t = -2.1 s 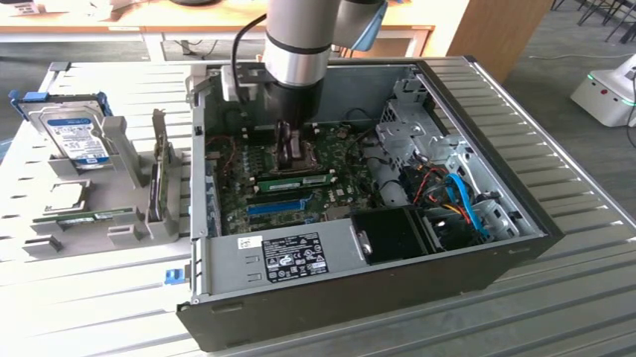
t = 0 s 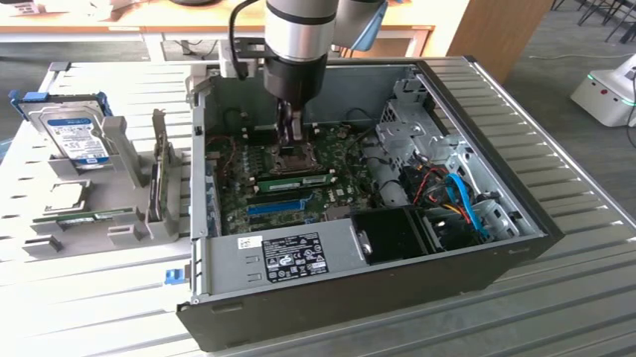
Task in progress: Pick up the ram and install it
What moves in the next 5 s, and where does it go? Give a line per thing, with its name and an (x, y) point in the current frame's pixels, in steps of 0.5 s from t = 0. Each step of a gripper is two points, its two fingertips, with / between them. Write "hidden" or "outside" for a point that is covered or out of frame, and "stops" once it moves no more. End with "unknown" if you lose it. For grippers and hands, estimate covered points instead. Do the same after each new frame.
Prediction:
black robot gripper: (286, 152)/(287, 148) (285, 150)/(286, 146) (283, 148)/(284, 144) (280, 144)/(279, 141) (280, 141)/(279, 138) (280, 138)/(279, 135) (280, 136)/(279, 133) (280, 136)/(279, 133) (282, 135)/(281, 132) (286, 135)/(285, 132) (292, 135)/(291, 132)

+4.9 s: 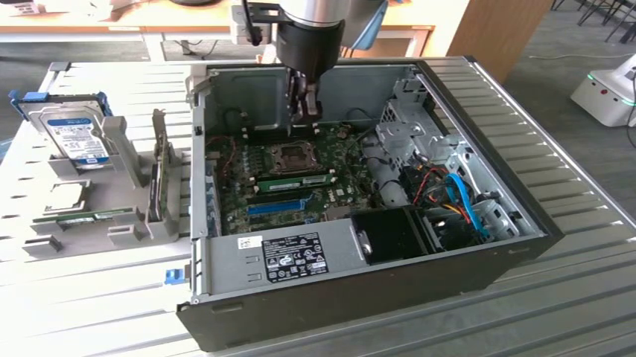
black robot gripper: (290, 135)/(289, 132) (297, 135)/(296, 132) (304, 135)/(303, 132) (306, 135)/(305, 132) stops

